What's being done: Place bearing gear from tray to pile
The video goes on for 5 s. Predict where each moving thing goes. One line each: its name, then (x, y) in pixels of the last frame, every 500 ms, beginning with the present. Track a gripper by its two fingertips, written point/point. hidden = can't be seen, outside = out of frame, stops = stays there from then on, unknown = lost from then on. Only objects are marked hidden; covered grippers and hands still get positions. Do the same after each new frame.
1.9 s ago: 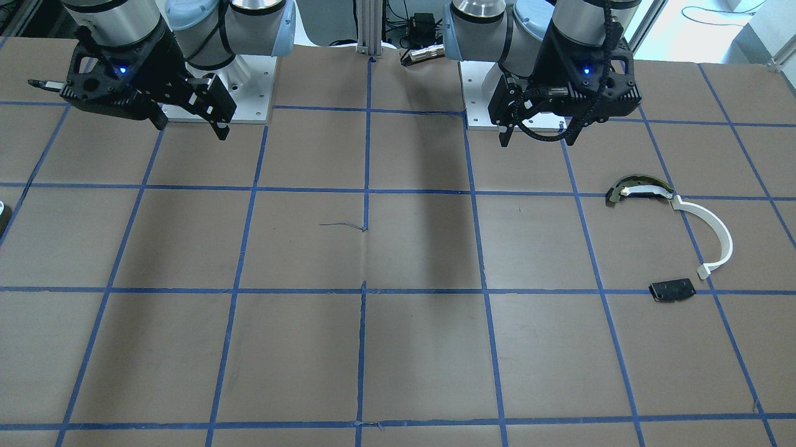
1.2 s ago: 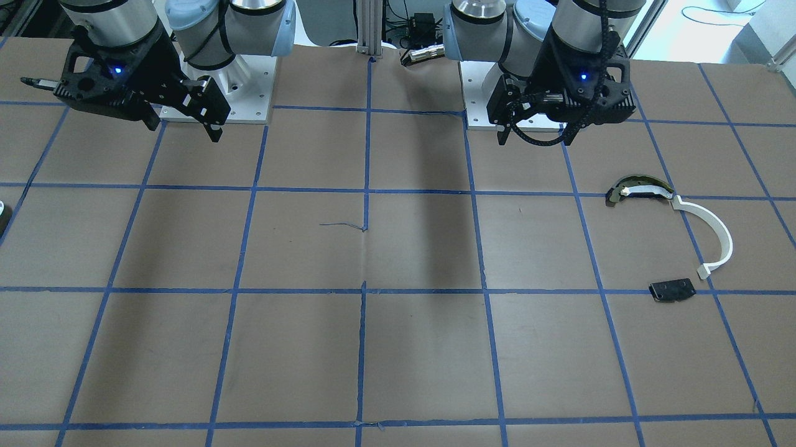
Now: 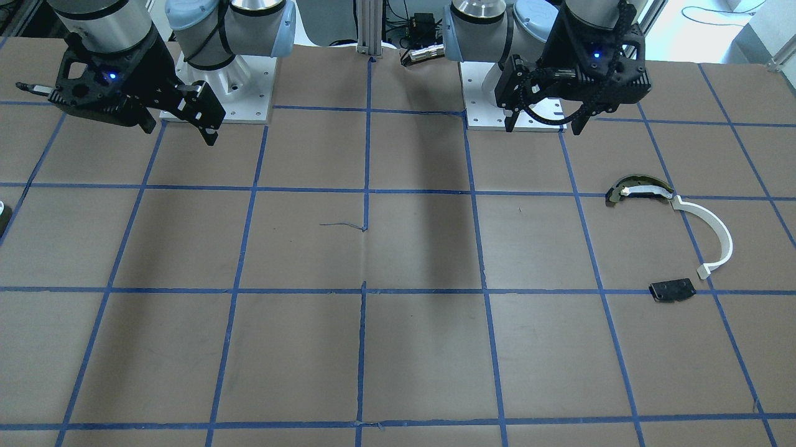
robot's left gripper: (571, 132)/(510, 129) (584, 128)/(523, 128) (583, 130)/(522, 129) (586, 129)/(525, 129) (587, 130)/(526, 131) (586, 132)/(526, 132) (586, 140)/(526, 140) (588, 143)/(526, 144) (581, 139)/(520, 139) stops
robot's right gripper: (211, 141)/(155, 129) (165, 148)/(109, 137) (62, 151)/(3, 152) outside outside outside outside outside outside outside outside

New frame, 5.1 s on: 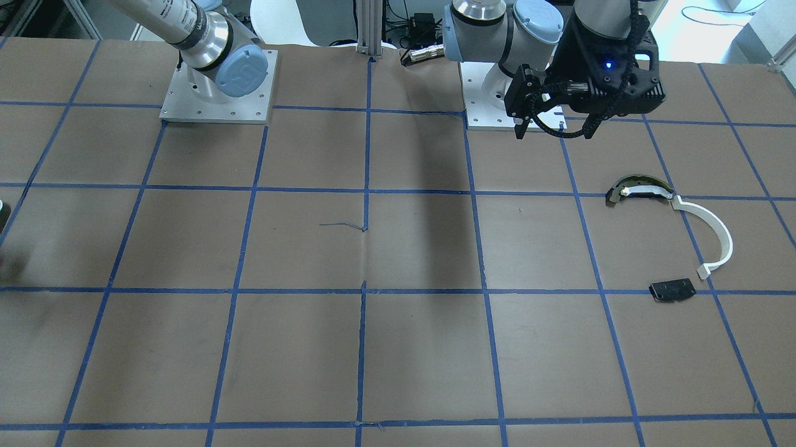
robot's left gripper: (582, 136)/(520, 136) (581, 137)/(520, 137) (581, 137)/(519, 137) (583, 138)/(521, 138) (584, 137)/(521, 137) (582, 136)/(521, 135) (581, 137)/(520, 136) (528, 157)/(470, 156) (426, 216)/(378, 213) (404, 235)/(359, 232) (400, 248)/(358, 246)
robot's right gripper: outside outside (64, 280)/(52, 290) (233, 284)/(220, 289) (355, 260)/(344, 263) (382, 247)/(371, 249) (390, 255)/(357, 257) (272, 272)/(222, 274) (78, 269)/(25, 262) outside outside

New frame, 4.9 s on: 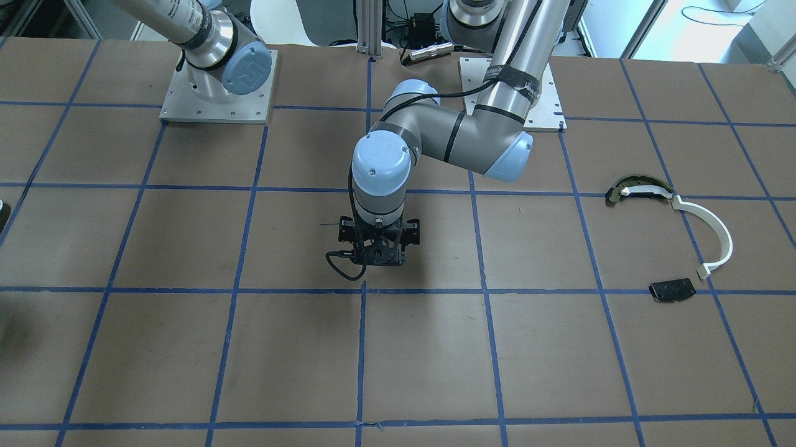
robot's left gripper: (400, 247)/(358, 245) (404, 252)/(362, 252) (402, 252)/(363, 253) (389, 258)/(373, 258) (395, 263)/(385, 264) (488, 265)/(477, 265) (607, 258)/(596, 256) (645, 248)/(637, 245) (653, 249)/(637, 244) (670, 254)/(633, 247) (591, 254)/(550, 254)
robot's right gripper: outside outside outside outside outside outside outside (217, 295)/(207, 288) (356, 259)/(347, 252) (378, 256)/(367, 248) (340, 279)/(303, 255)

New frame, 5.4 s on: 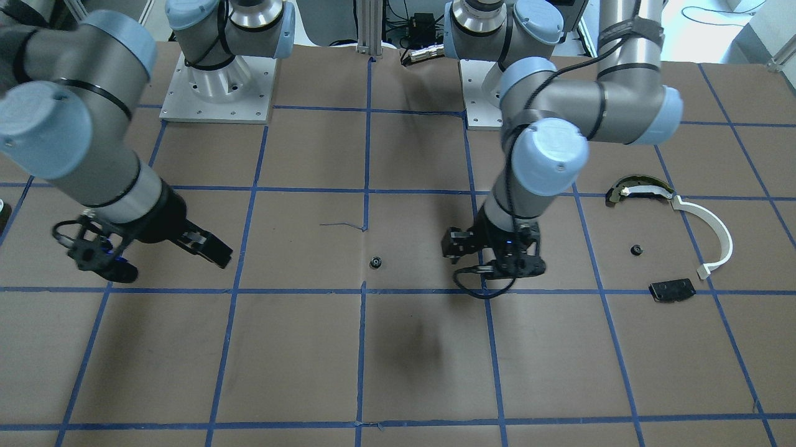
robot's left gripper: (499, 256)/(457, 259) (411, 250)/(372, 254) (395, 253)/(357, 256) (392, 260)/(356, 263) (380, 265)/(369, 266) (442, 273)/(430, 273) (585, 257)/(573, 254) (633, 251)/(622, 248) (632, 260)/(622, 257) stops
robot's right gripper: (232, 262)/(190, 240) (163, 194)/(113, 171) (181, 179)/(130, 159) (209, 174)/(156, 158) (210, 174)/(157, 157) (208, 171)/(154, 154) (207, 161)/(153, 145) (205, 155)/(151, 139) stops

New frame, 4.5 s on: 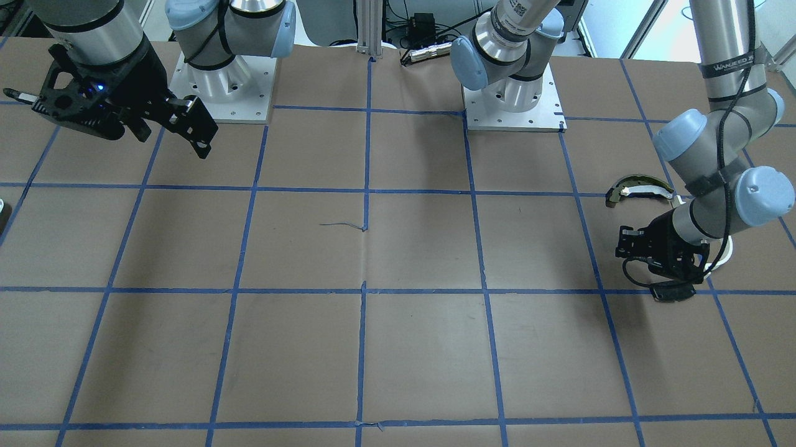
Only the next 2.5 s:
robot's left gripper: (626, 257)/(616, 254) (627, 256)/(617, 253) (629, 253)/(619, 250) (637, 253)/(615, 247) (634, 251)/(596, 245) (572, 198)/(516, 194)

